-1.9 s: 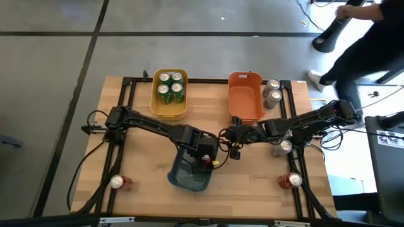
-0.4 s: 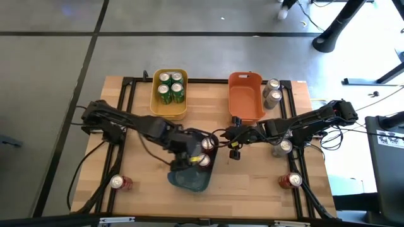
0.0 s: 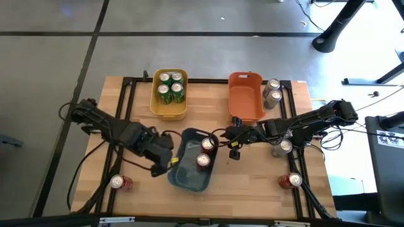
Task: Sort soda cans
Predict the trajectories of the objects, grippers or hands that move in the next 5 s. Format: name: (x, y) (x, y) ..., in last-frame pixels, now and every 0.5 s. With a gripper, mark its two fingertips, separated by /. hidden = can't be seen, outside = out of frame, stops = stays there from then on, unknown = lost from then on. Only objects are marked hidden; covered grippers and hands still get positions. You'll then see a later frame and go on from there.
red soda can: (121, 183) (121, 183) hidden (121, 183) (121, 183) (121, 183) (121, 183) hidden hidden hidden (187, 137)
robot's left gripper: (161, 146)/(166, 163) (146, 155)/(152, 174) (136, 170)/(143, 189) (115, 172)/(125, 188) (111, 173)/(121, 189) (113, 173)/(122, 189) (116, 176)/(124, 192) (119, 176)/(125, 188) (135, 157)/(141, 170) (159, 137)/(163, 150) (181, 128)/(182, 142)
robot's right gripper: (220, 142)/(220, 137) (219, 142)/(220, 137) (219, 143)/(220, 137) (217, 141)/(218, 135) (218, 141)/(218, 136) (218, 142)/(218, 136) (218, 142)/(218, 136) (218, 143)/(219, 137) (221, 146)/(222, 140) (218, 147)/(218, 142) (199, 138)/(199, 138)

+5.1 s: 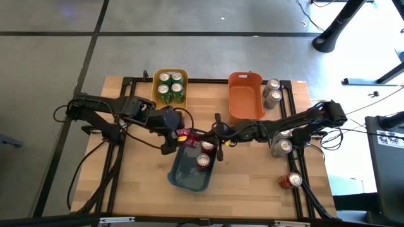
robot's left gripper: (181, 127)/(183, 141) (186, 124)/(187, 138) (189, 126)/(190, 139) (192, 129)/(194, 141) (193, 131)/(195, 144) (192, 130)/(194, 143) (187, 128)/(189, 143) (190, 128)/(192, 143) stops
robot's right gripper: (197, 139)/(197, 139) (195, 139)/(195, 139) (211, 135)/(211, 135) (218, 133)/(218, 133) (219, 133)/(219, 132) (219, 133)/(219, 132) (236, 139)/(236, 136) (270, 170)/(275, 157) (279, 181)/(284, 166) (288, 182)/(293, 167) (283, 186)/(287, 171)

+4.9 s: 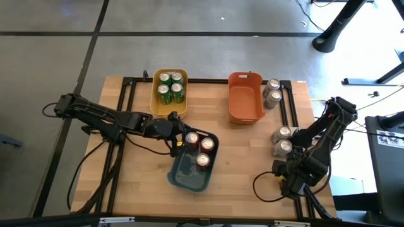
red soda can: (290, 181) (290, 181) (290, 181) (290, 181) (287, 181) (282, 181) (248, 169) (217, 156) (207, 156) (198, 156) (191, 156)
robot's left gripper: (191, 128)/(193, 143) (191, 128)/(193, 143) (191, 129)/(193, 143) (190, 129)/(192, 143) (190, 129)/(192, 143) (180, 136)/(182, 149) (160, 143)/(164, 156) (168, 151)/(172, 162) (177, 153)/(180, 165) (161, 149)/(165, 160) (163, 144)/(168, 155)
robot's right gripper: (285, 187)/(288, 172) (291, 186)/(294, 171) (293, 185)/(295, 169) (292, 189)/(294, 173) (291, 187)/(294, 173) (282, 186)/(287, 175) (249, 173)/(253, 160) (222, 163)/(224, 148) (206, 164)/(206, 150) (197, 162)/(198, 148) (197, 161)/(198, 149)

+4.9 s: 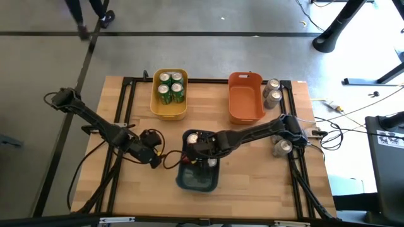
robot's right gripper: (196, 163)/(197, 150) (195, 161)/(197, 149) (190, 161)/(192, 146) (186, 161)/(188, 146) (217, 154)/(218, 138) (244, 123)/(253, 109) (268, 96)/(282, 89) (269, 91)/(282, 87) (268, 92)/(281, 88) (268, 96)/(281, 92) (267, 99)/(279, 94)

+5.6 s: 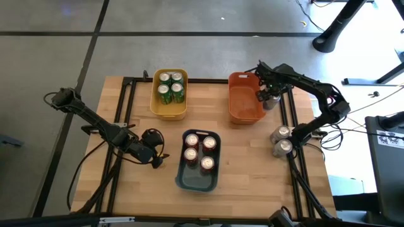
silver soda can: (271, 100) (275, 100) (276, 94) (263, 89) (250, 85) (242, 84) (239, 84) (239, 85) (237, 86) stops
robot's right gripper: (269, 99)/(279, 94) (272, 98)/(282, 94) (274, 92)/(285, 89) (261, 83)/(272, 80) (248, 82)/(258, 78) (241, 84)/(249, 80) (237, 84)/(247, 79) (237, 85)/(247, 80) (235, 84)/(245, 79) (235, 84)/(245, 78) (254, 80)/(266, 73)

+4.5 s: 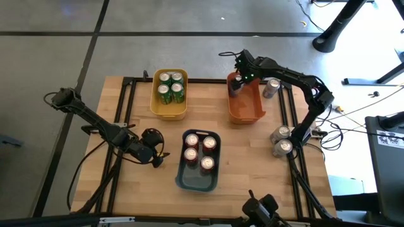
robot's right gripper: (235, 84)/(245, 78) (254, 80)/(266, 73) (262, 82)/(276, 75) (267, 82)/(281, 79) (268, 81)/(281, 78) (267, 85)/(281, 82) (267, 87)/(280, 83) (258, 86)/(271, 82) (263, 83)/(276, 79) (262, 87)/(275, 85) (262, 86)/(273, 84)

